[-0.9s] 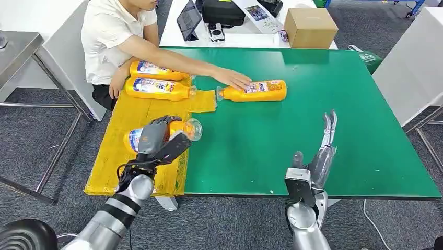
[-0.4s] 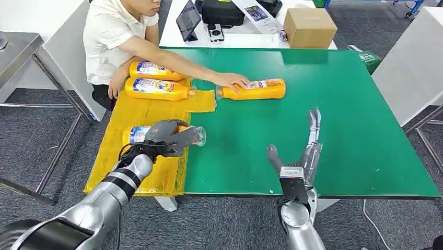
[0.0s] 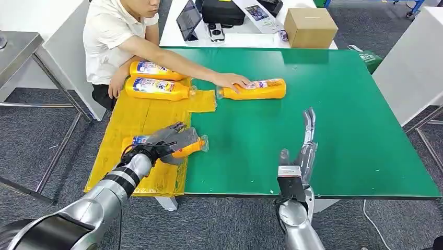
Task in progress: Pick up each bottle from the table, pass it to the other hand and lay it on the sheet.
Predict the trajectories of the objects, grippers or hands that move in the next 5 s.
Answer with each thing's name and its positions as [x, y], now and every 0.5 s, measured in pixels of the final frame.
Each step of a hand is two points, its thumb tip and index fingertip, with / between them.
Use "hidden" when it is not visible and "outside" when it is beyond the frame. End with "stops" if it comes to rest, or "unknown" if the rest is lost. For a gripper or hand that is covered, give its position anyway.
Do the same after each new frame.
orange juice bottle: [163, 146] [163, 146] [160, 146] [158, 146] [154, 118] [156, 104] [158, 101] stops
orange juice bottle: [253, 90] [261, 119] [264, 134] [267, 149] [267, 153] [268, 154] [269, 153] [269, 150] [263, 147] [262, 146] [248, 150]
left robot hand: [182, 162]/[185, 124] [183, 162]/[186, 124] [198, 154]/[189, 111] [213, 147]/[192, 98] [221, 144]/[195, 94] [227, 145]/[202, 92] [231, 143]/[206, 89] [235, 141]/[210, 85] [229, 142]/[203, 93] [217, 168]/[194, 126] [213, 190]/[194, 149]
right robot hand: [284, 150]/[306, 112] [287, 151]/[304, 112] [282, 156]/[298, 118] [277, 161]/[292, 124] [281, 167]/[293, 131] [286, 168]/[292, 134] [288, 166]/[290, 136] [286, 162]/[289, 136] [283, 162]/[284, 137] [278, 170]/[284, 142] [264, 177]/[272, 146]
human hand on the left: [242, 77]/[251, 84] [250, 107]/[260, 114] [214, 119]/[218, 128] [178, 131]/[176, 142] [168, 112]/[161, 123] [169, 91]/[168, 105] [158, 96]/[158, 112] [143, 116]/[139, 125] [137, 124]/[133, 129] stops

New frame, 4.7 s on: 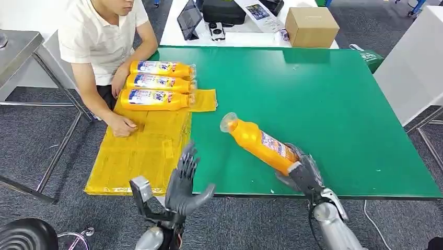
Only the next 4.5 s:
orange juice bottle: [264, 146] [238, 152] [215, 159] [196, 168] [178, 158] [162, 151] [149, 139] [170, 150] [182, 155] [183, 155]
left robot hand: [213, 186]/[193, 144] [214, 192]/[194, 152] [213, 190]/[194, 150] [210, 174]/[192, 135] [201, 166]/[186, 132] [187, 157]/[169, 133] [175, 147]/[141, 137] [174, 161]/[172, 138] [183, 169]/[189, 134] [185, 171]/[192, 132]
right robot hand: [277, 174]/[286, 144] [255, 180]/[262, 147] [237, 186]/[241, 151] [223, 193]/[225, 156] [216, 186]/[223, 149] [225, 176]/[247, 137] [269, 154]/[318, 125] [281, 142]/[339, 117] [270, 143]/[321, 115] [266, 146]/[314, 118]
human hand on the left: [136, 126]/[134, 130] [137, 126]/[134, 130] [138, 126]/[134, 131] [137, 126]/[134, 131] [132, 125]/[128, 130] [118, 122]/[114, 129] [111, 114]/[107, 122] [118, 96]/[113, 108] [122, 92]/[115, 106] [122, 92]/[115, 107]

